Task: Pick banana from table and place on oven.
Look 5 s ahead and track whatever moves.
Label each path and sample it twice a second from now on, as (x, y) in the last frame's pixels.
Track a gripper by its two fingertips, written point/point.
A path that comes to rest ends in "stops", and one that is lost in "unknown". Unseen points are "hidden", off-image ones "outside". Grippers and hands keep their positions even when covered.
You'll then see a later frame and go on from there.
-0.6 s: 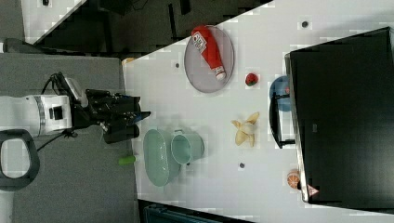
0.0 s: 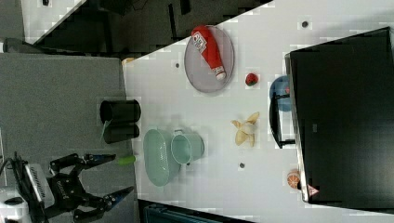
peeled toy banana: (246, 129) (246, 129) (246, 129) (247, 131) (244, 135) (214, 136) (184, 137) (158, 139) (176, 139) (288, 144) (333, 138)
black robot gripper: (116, 156)/(134, 187) (157, 139)/(174, 165) (199, 121)/(215, 142) (228, 118)/(243, 136) (240, 124)/(253, 141) (210, 126)/(223, 140) (181, 128)/(194, 139) (155, 130)/(168, 139) (176, 132)/(189, 143) (292, 146)/(301, 160) (332, 139)/(343, 153)

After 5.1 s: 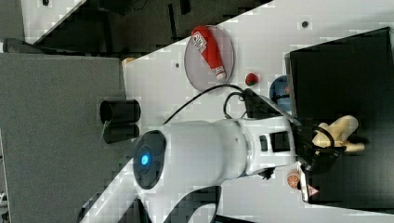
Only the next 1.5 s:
peeled toy banana: (337, 135) (336, 133) (334, 130) (333, 128)
black robot gripper: (335, 136)/(346, 148) (262, 129)/(275, 145) (190, 122)/(204, 141) (117, 115)/(133, 137)

